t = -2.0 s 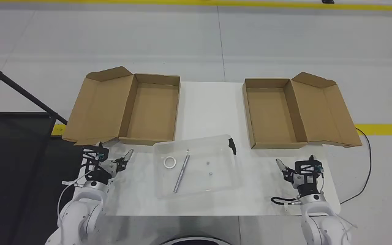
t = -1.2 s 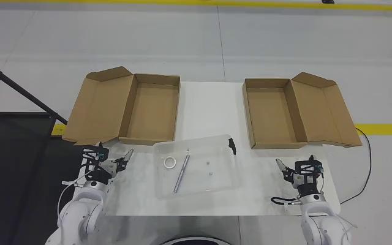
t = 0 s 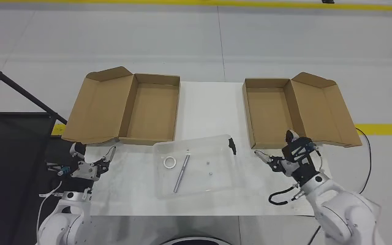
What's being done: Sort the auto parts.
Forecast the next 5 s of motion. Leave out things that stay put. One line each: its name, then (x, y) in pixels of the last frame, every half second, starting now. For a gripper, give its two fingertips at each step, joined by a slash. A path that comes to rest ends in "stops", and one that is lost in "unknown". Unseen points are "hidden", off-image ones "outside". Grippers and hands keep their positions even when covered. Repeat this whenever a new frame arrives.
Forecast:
robot's right gripper: (254, 152)/(289, 131) (243, 156)/(277, 131) (200, 173)/(220, 135) (200, 173)/(212, 146) (202, 168)/(210, 153) (206, 160)/(207, 160) (211, 132)/(211, 132) (255, 104)/(255, 104) (268, 114)/(268, 114) (264, 121)/(268, 118) (256, 118)/(273, 107)

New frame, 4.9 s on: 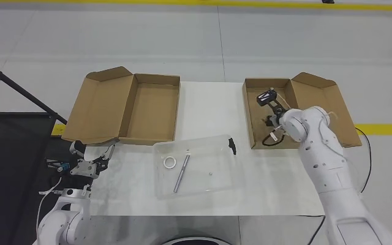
robot's left gripper: (75, 142)/(116, 146) (75, 142)/(116, 146) (75, 142)/(116, 146) (75, 142)/(116, 146) (75, 142)/(116, 146) (75, 142)/(116, 146) (75, 142)/(116, 146) (75, 142)/(116, 146) (80, 135)/(122, 145) (129, 125)/(162, 159) (136, 128)/(166, 163)
robot's right gripper: (261, 120)/(276, 112) (229, 143)/(246, 118) (208, 181)/(214, 159) (207, 180)/(212, 165) (212, 158)/(212, 157) (263, 118)/(263, 118) (270, 130)/(272, 129) (263, 127)/(281, 116) (225, 147)/(250, 110) (236, 145)/(267, 111) (241, 142)/(275, 110)

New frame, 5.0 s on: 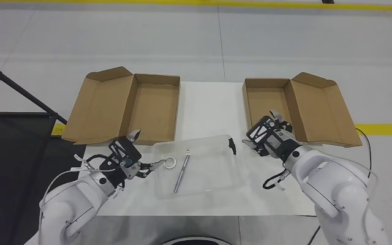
robot's left gripper: (136, 128)/(166, 163) (160, 134)/(188, 166) (165, 134)/(193, 165) (113, 127)/(149, 148) (84, 144)/(117, 161) (82, 143)/(113, 161) stops
robot's right gripper: (241, 142)/(275, 110) (241, 142)/(275, 110) (241, 142)/(275, 110) (223, 147)/(256, 113) (203, 147)/(238, 117) (192, 168)/(225, 142) (176, 163)/(209, 145) (172, 165)/(205, 149) (173, 162)/(200, 152) (178, 169)/(205, 159) (174, 169)/(195, 161)

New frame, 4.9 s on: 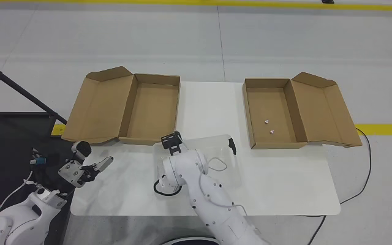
robot's left gripper: (84, 142)/(113, 160) (84, 142)/(113, 160) (84, 142)/(113, 160) (84, 142)/(113, 160) (84, 142)/(113, 160) (87, 141)/(117, 159) (85, 146)/(116, 164) (83, 153)/(115, 169) (92, 151)/(123, 168) (92, 151)/(123, 168) (98, 149)/(128, 167)
robot's right gripper: (172, 170)/(197, 161) (176, 170)/(192, 164) (184, 169)/(185, 169) (186, 152)/(187, 152) (182, 145)/(183, 145) (174, 139)/(175, 139) (160, 105)/(160, 105) (152, 107)/(153, 106) (153, 114)/(155, 114) (143, 109)/(161, 105) (126, 101)/(144, 94)

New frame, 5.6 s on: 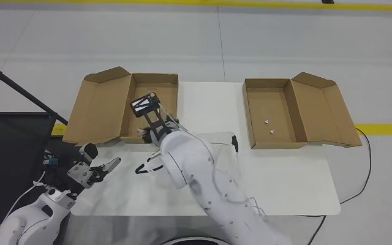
robot's right gripper: (136, 131)/(172, 114) (143, 155)/(181, 131) (160, 158)/(198, 145) (174, 154)/(191, 152) (169, 154)/(185, 152) (173, 154)/(181, 153) (177, 147)/(178, 146) (178, 136)/(178, 135) (156, 121)/(156, 121) (157, 115)/(158, 115) (164, 117)/(167, 117)

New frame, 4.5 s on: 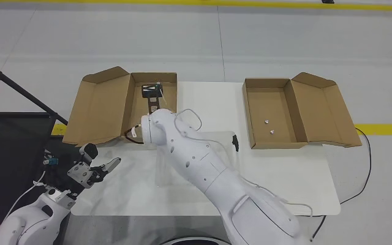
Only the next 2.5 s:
robot's left gripper: (90, 145)/(121, 161) (90, 145)/(121, 161) (90, 145)/(121, 161) (87, 143)/(118, 158) (90, 140)/(120, 156) (92, 135)/(122, 153)
robot's right gripper: (157, 115)/(158, 115) (164, 117)/(167, 117) (160, 114)/(171, 114) (137, 104)/(169, 100) (147, 117)/(184, 107) (172, 151)/(210, 124)

